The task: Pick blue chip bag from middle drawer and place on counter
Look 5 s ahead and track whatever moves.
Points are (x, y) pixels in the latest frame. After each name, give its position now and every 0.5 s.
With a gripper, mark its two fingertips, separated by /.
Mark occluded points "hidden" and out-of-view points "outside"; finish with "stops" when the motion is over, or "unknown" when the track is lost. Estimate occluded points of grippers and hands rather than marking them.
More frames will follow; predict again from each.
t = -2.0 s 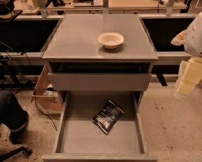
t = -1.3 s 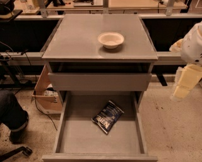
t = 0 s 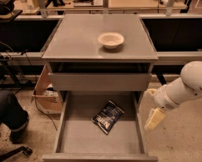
robot gripper: (147, 91)/(147, 129) (145, 92)/(145, 129) (137, 97)/(136, 131) (127, 102)/(125, 133) (122, 105)/(120, 134) (119, 107)/(117, 136) (119, 108)/(115, 134) (120, 107)/(115, 132) (119, 104)/(113, 128) (117, 105)/(111, 123) (115, 105)/(109, 118)

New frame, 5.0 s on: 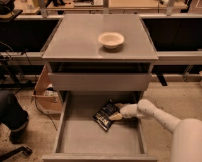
blue chip bag: (107, 115) (108, 116) (108, 119) (109, 119) (112, 113) (115, 107) (114, 105) (112, 98) (111, 88) (112, 73) (115, 58)
robot gripper: (115, 105)/(109, 118) (116, 109)/(111, 117) (116, 112)/(112, 118) (117, 112)/(114, 118) (121, 105)/(117, 111) (124, 98)/(120, 105) (123, 97)/(119, 103) (122, 88)/(118, 96) (122, 77)/(118, 86) (123, 62)/(119, 71) (125, 46)/(122, 56)

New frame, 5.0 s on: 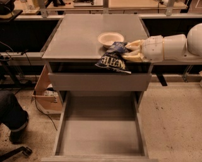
blue chip bag: (115, 58) (121, 49) (130, 43) (137, 43) (137, 43) (134, 42) (131, 41) (130, 44) (129, 48) stops
white bowl: (111, 40) (111, 40) (111, 40) (111, 40) (111, 40) (109, 39) (107, 38) stops
robot gripper: (125, 46)/(122, 56) (131, 39)/(127, 47) (139, 33)/(136, 41) (146, 34)/(143, 42) (146, 35)/(143, 42) (143, 35)/(139, 43) (140, 35)/(135, 43) (140, 29)/(132, 49) (147, 19)/(134, 54) (152, 20)/(145, 40) (163, 24)/(159, 35)

